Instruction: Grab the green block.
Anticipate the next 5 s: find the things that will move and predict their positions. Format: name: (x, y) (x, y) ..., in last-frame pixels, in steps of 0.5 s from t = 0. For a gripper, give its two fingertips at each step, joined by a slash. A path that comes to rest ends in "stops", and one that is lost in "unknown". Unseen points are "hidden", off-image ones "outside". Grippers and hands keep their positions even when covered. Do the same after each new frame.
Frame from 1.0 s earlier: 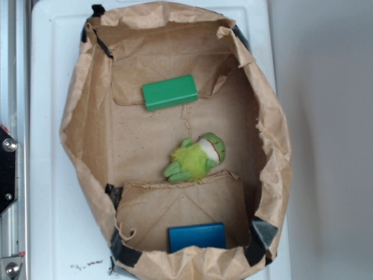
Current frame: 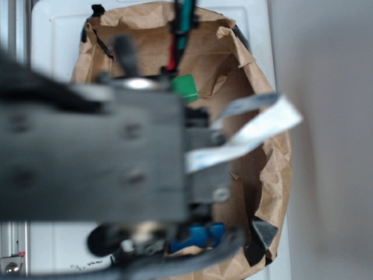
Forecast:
black robot gripper: (150, 236)/(146, 120) (198, 181)/(194, 73) (184, 168)/(179, 71) (177, 160)/(172, 69) (180, 155)/(175, 68) (184, 147)/(179, 67) (185, 140)/(180, 69) (185, 136)/(180, 71) (179, 144)/(174, 70) (180, 137)/(174, 67) (180, 129)/(175, 74)

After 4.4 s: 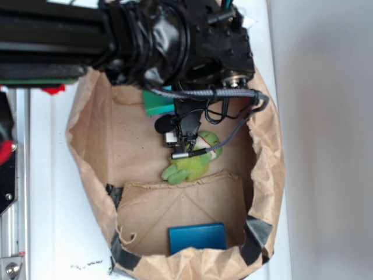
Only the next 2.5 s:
green block: (169, 99) (169, 99) (170, 100) (164, 110) (154, 126) (146, 139)
green plush frog: (192, 157) (192, 157) (192, 156) (194, 156) (197, 158) (200, 160)
black robot gripper: (180, 139)/(174, 65) (180, 131)/(175, 73) (181, 123)/(175, 80) (176, 130)/(170, 92) (167, 146)/(161, 108) (160, 159)/(154, 121)

